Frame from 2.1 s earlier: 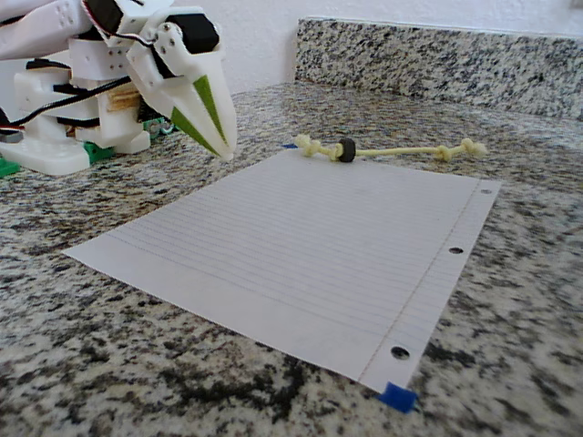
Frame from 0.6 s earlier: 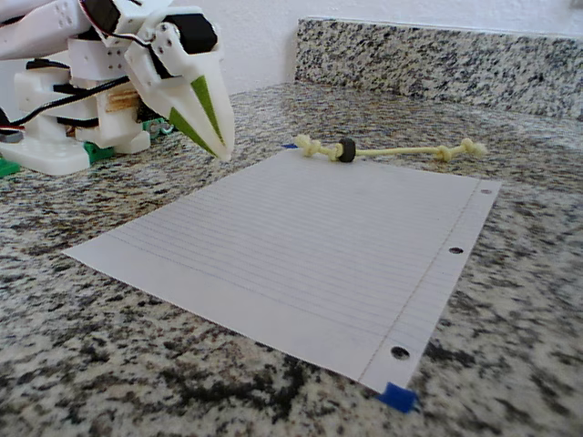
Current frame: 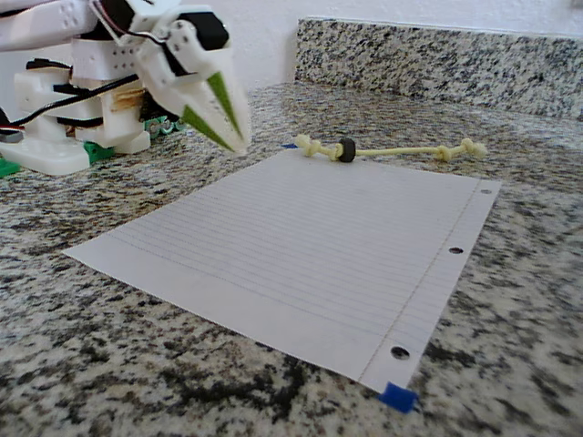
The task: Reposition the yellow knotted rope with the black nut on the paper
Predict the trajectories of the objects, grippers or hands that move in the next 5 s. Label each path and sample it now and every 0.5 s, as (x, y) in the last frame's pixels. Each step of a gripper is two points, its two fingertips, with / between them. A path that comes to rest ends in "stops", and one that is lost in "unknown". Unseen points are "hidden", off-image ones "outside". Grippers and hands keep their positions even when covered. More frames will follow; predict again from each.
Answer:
yellow knotted rope with black nut: (387, 149) (387, 149) (387, 149) (387, 149) (387, 149) (387, 149) (387, 149) (387, 149) (389, 149) (395, 147) (404, 138)
white gripper with green markings: (240, 156)/(247, 153) (279, 117)/(286, 111) (287, 113)/(296, 107) (289, 119)/(299, 114) (297, 128)/(307, 122) (305, 138)/(314, 130) (307, 145)/(316, 136) (307, 152)/(317, 143) (312, 153)/(322, 144) (321, 146)/(332, 137) (333, 128)/(346, 117)

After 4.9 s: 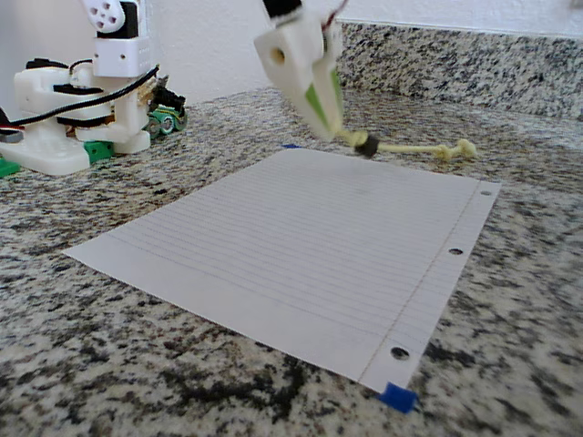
yellow knotted rope with black nut: (400, 146) (418, 108) (303, 149) (203, 151) (107, 143) (80, 148) (154, 171) (228, 194) (235, 195) (243, 197) (243, 197)
white gripper with green markings: (329, 141)/(341, 131) (349, 75)/(368, 61) (233, 51)/(259, 31) outside outside outside outside (251, 134)/(271, 122) (258, 139)/(286, 117) (264, 144)/(300, 113) (236, 163)/(273, 137)

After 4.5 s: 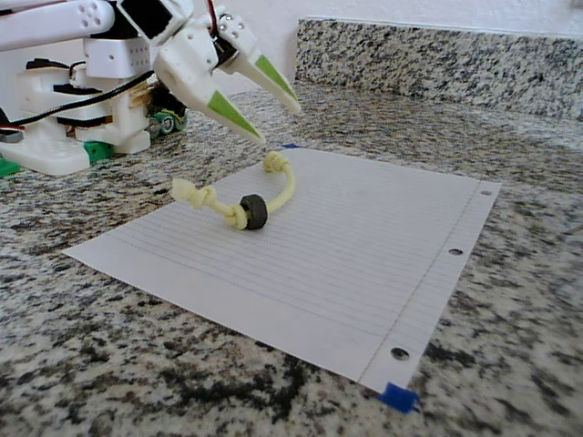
yellow knotted rope with black nut: (243, 197) (243, 197) (243, 197) (243, 197) (243, 197) (243, 197) (242, 197) (239, 192) (232, 182) (185, 160) (138, 137)
white gripper with green markings: (264, 144)/(300, 113) (236, 163)/(273, 137) (208, 183)/(246, 161) (180, 202)/(220, 186) (181, 205)/(220, 190) (182, 207)/(220, 195) (186, 210)/(218, 200) (190, 200)/(218, 191) (191, 170)/(219, 162) outside outside

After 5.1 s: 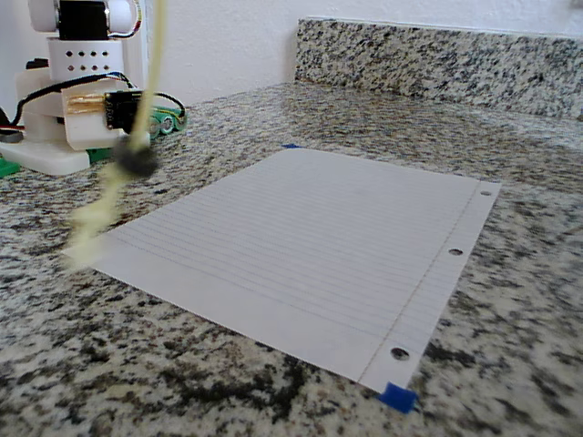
yellow knotted rope with black nut: (128, 133) (155, 138) (187, 147) (243, 169) (272, 182) (282, 189) (291, 196) stops
white gripper with green markings: outside outside outside (292, 105)/(310, 86) (294, 105)/(314, 83) (296, 106)/(321, 79) (297, 107)/(328, 75) (273, 117)/(295, 93) (241, 128)/(254, 117) (227, 145)/(234, 140) (225, 162)/(231, 159)

